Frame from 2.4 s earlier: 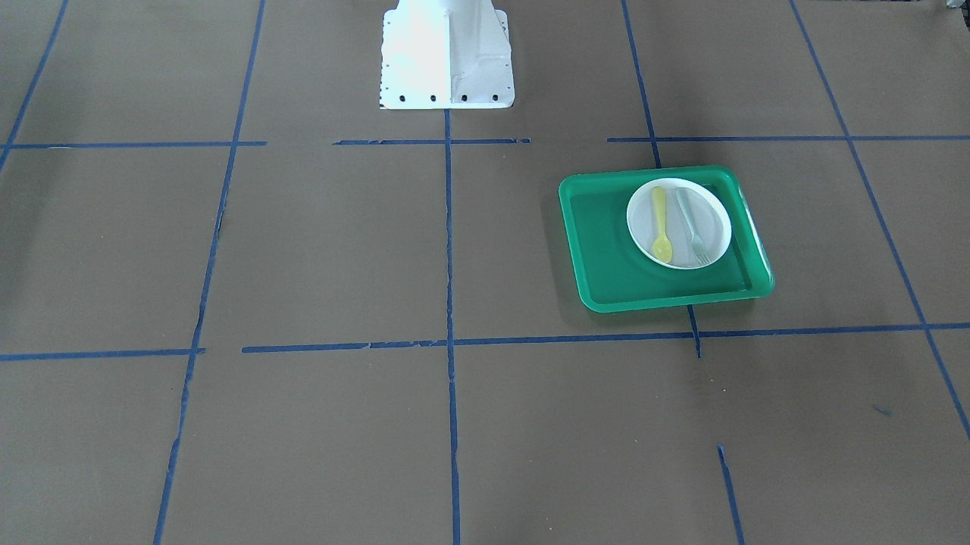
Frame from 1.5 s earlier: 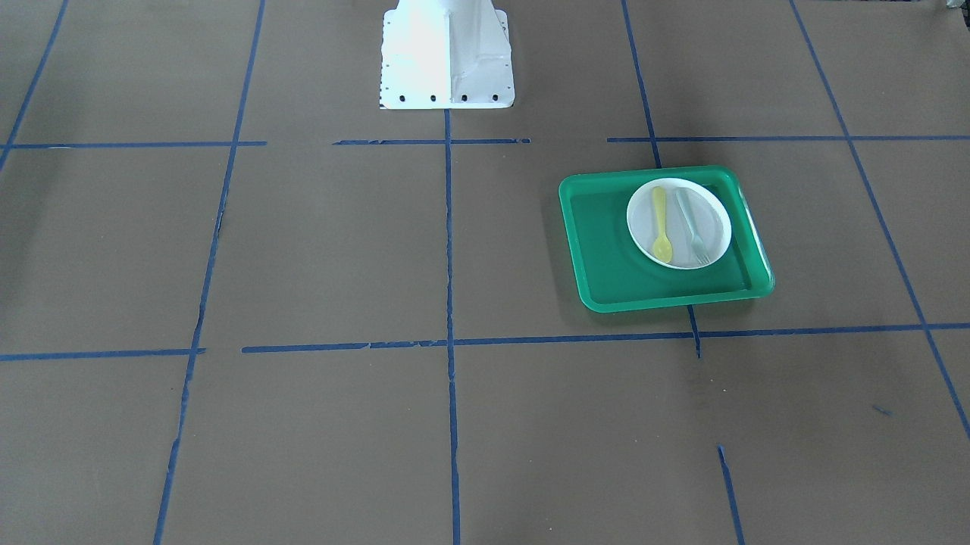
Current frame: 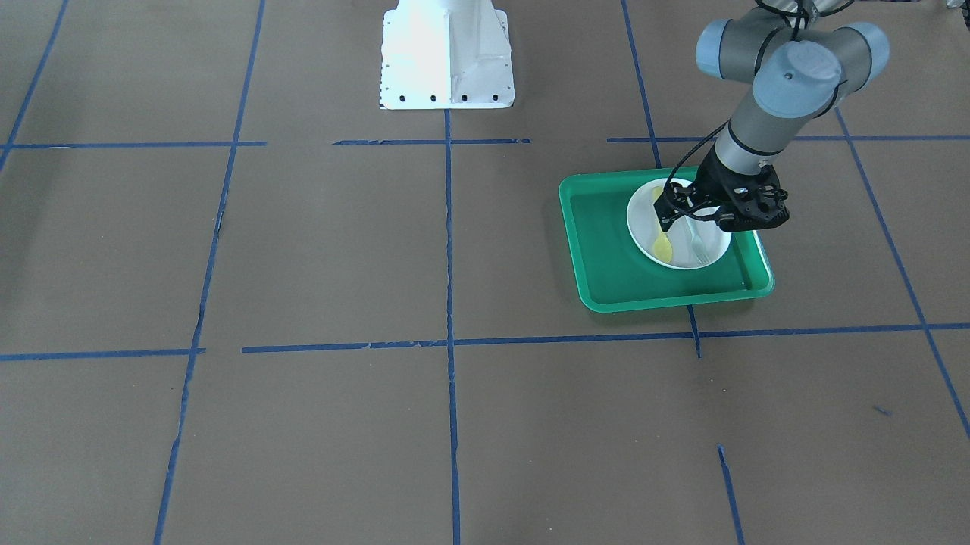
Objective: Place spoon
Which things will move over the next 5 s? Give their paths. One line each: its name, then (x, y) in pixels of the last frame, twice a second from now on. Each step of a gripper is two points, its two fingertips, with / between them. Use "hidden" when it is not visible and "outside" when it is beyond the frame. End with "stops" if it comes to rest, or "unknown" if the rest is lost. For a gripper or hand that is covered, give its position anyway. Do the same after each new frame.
yellow plastic spoon: (661, 227) (661, 227) (661, 227) (661, 227) (662, 227) (662, 227) (686, 219) (692, 216) (655, 224) (617, 232) (606, 234)
robot's left gripper: (716, 228)/(665, 233) (687, 235)/(645, 238) (679, 239)/(649, 242) (676, 239)/(647, 241) (669, 237)/(648, 239) (664, 238)/(657, 238) (684, 222)/(676, 222) (698, 223)/(690, 223) (638, 234)/(629, 235) (616, 240)/(608, 241) (607, 242)/(597, 243)

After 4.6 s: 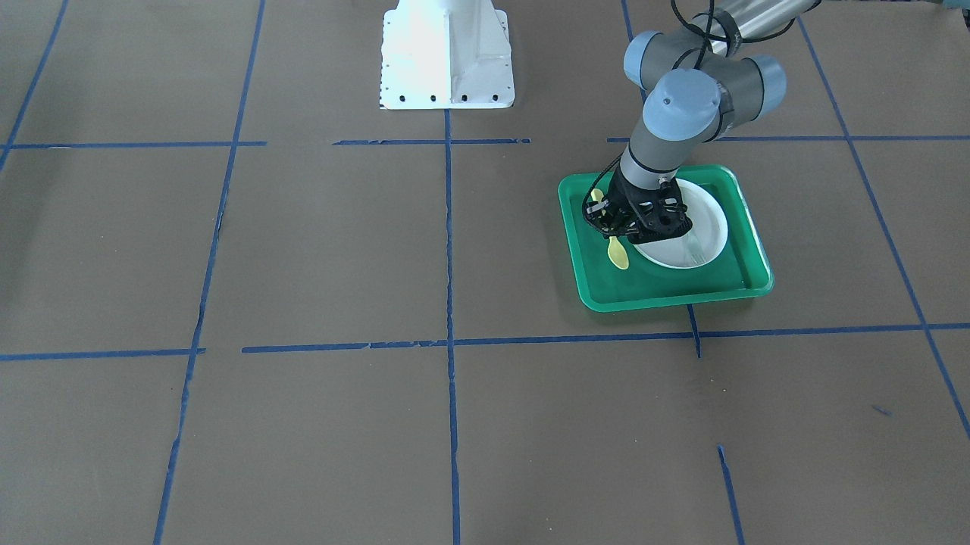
robot's left gripper: (613, 241)/(605, 242) (609, 241)/(595, 243) (624, 234)/(585, 239) (658, 233)/(604, 235) (790, 225)/(723, 222) (962, 238)/(890, 232) outside outside stops

